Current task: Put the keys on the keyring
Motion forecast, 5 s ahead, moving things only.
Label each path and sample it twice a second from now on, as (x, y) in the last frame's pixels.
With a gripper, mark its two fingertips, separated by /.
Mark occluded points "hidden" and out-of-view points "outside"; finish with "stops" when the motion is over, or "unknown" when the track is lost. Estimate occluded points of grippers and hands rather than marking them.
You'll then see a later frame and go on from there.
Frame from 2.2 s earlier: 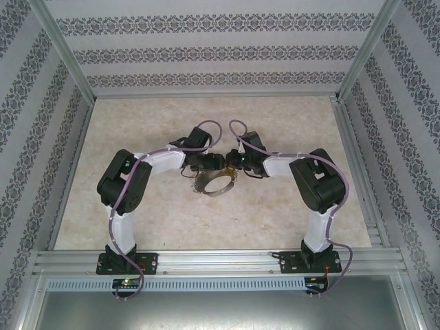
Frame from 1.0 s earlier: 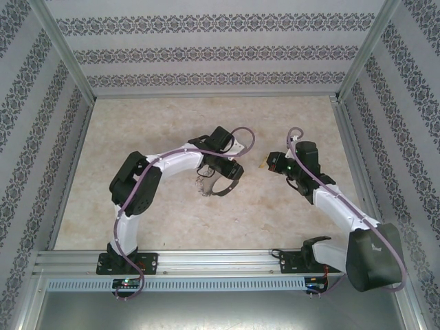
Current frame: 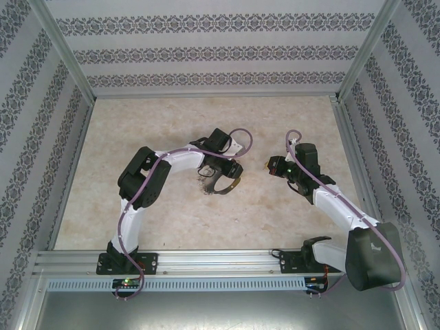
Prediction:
key with yellow tag: (267, 166) (266, 166) (267, 166) (266, 167) (266, 167) (266, 167) (266, 166) (266, 166) (265, 167) (261, 169) (252, 174)
second key with yellow tag: (235, 183) (235, 182) (235, 182) (235, 182) (235, 182) (236, 181) (237, 180) (237, 178) (237, 177) (235, 176) (229, 163)
robot's left gripper: (234, 170)/(240, 173) (236, 166)/(242, 170) (239, 162)/(245, 166) (235, 168)/(240, 172) (234, 170)/(239, 173) (235, 167)/(239, 170) (236, 166)/(240, 169) (237, 168)/(238, 168) (237, 168)/(237, 168) (235, 169)/(235, 169) (231, 161)/(231, 161)
robot's right gripper: (269, 161)/(269, 161) (269, 162)/(269, 162) (269, 162)/(269, 162) (269, 163)/(269, 163) (269, 162)/(269, 162) (269, 162)/(269, 162) (269, 162)/(269, 162) (269, 162)/(269, 162) (268, 162)/(268, 162) (263, 163)/(263, 163) (253, 171)/(253, 171)

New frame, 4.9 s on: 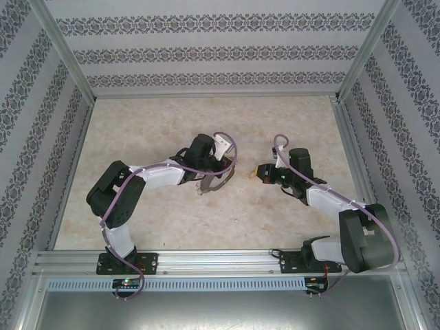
key with yellow tag: (254, 173) (243, 177) (241, 166) (239, 161) (239, 161) (242, 162) (239, 162) (237, 163) (241, 167) (242, 174) (238, 184)
second key with yellow tag: (230, 164) (227, 155) (227, 156) (228, 156) (228, 156) (227, 155) (227, 155) (227, 155) (225, 153) hidden hidden
robot's left gripper: (231, 162)/(232, 162) (232, 158)/(232, 158) (232, 159)/(232, 159) (233, 159)/(233, 159) (233, 159)/(233, 159) (233, 159)/(233, 159) (233, 159)/(233, 160) (233, 159)/(233, 159) (222, 150)/(238, 162) (214, 139)/(233, 148) (210, 144)/(229, 149)
robot's right gripper: (256, 170)/(256, 170) (244, 173)/(244, 173) (242, 162)/(242, 162) (238, 155)/(238, 155) (240, 159)/(240, 159) (242, 160)/(242, 160) (238, 159)/(238, 159) (237, 160)/(237, 160) (253, 160)/(253, 160) (249, 168)/(249, 168) (237, 179)/(237, 179)

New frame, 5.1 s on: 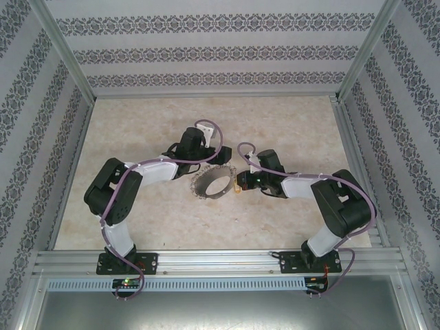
key with yellow tag: (237, 186) (241, 184) (245, 181) (248, 179) stops
second key with yellow tag: hidden (215, 153) (223, 166) (230, 177) (232, 176) (234, 175) (234, 173) (229, 169) (224, 165) (222, 163) (219, 162)
robot's left gripper: (210, 146)/(229, 150) (222, 159)/(229, 165) (225, 172)/(229, 176) (226, 172)/(231, 175) (229, 170)/(234, 174) (230, 170)/(234, 175) (234, 168)/(238, 172) (232, 171)/(237, 175) (229, 169)/(234, 176) (225, 168)/(230, 176) (218, 163)/(223, 171)
robot's right gripper: (237, 179)/(237, 179) (245, 177)/(245, 177) (250, 174)/(250, 174) stops

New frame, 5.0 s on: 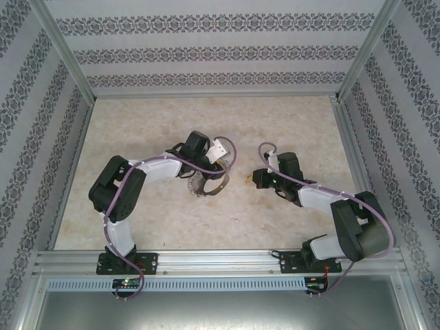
key with yellow tag: (250, 178) (250, 179) (250, 179) (251, 178) (251, 178) (251, 175) (247, 172) (243, 170) (238, 170) stops
second key with yellow tag: (219, 162) (225, 180) (225, 180) (225, 180) (226, 179) (228, 176) (228, 170) (228, 163) stops
robot's left gripper: (218, 163)/(224, 171) (219, 167)/(223, 175) (223, 166)/(226, 173) (224, 168)/(227, 173) (226, 171)/(226, 171) (227, 170)/(227, 170) (231, 166)/(231, 166) stops
robot's right gripper: (253, 174)/(253, 174) (254, 174)/(254, 174) (254, 174)/(254, 174) (254, 173)/(254, 173) (254, 174)/(254, 174) (254, 172)/(254, 172) (248, 171)/(248, 171) (243, 169)/(243, 169) (239, 166)/(239, 166) (237, 167)/(237, 167) (235, 166)/(235, 166)

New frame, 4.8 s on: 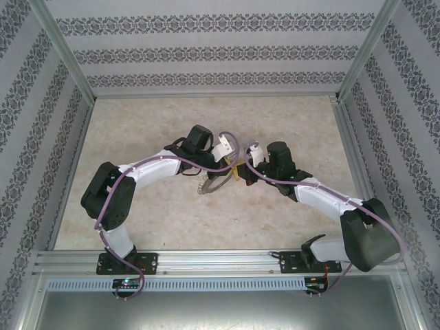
robot's right gripper: (235, 167)/(235, 167) (234, 165)/(234, 165) (241, 162)/(241, 162) (244, 166)/(244, 166) (240, 167)/(240, 167) (236, 167)/(236, 167) (235, 167)/(236, 166) (239, 164)/(239, 164) (240, 165)/(240, 165) (242, 164)/(242, 164) (236, 163)/(236, 163)

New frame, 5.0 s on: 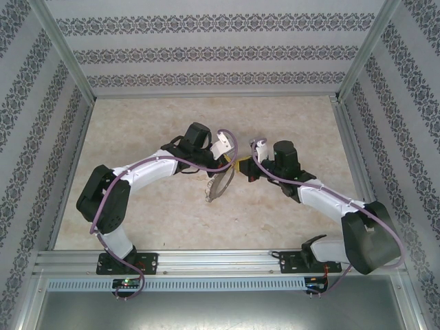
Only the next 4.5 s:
robot's right gripper: (236, 163)/(236, 162) (237, 165)/(237, 164) (241, 162)/(241, 162) (241, 162)/(241, 162) (242, 163)/(242, 163) (242, 163)/(242, 163) (242, 163)/(242, 163) (242, 163)/(242, 163) (245, 162)/(245, 162) (246, 163)/(246, 163)

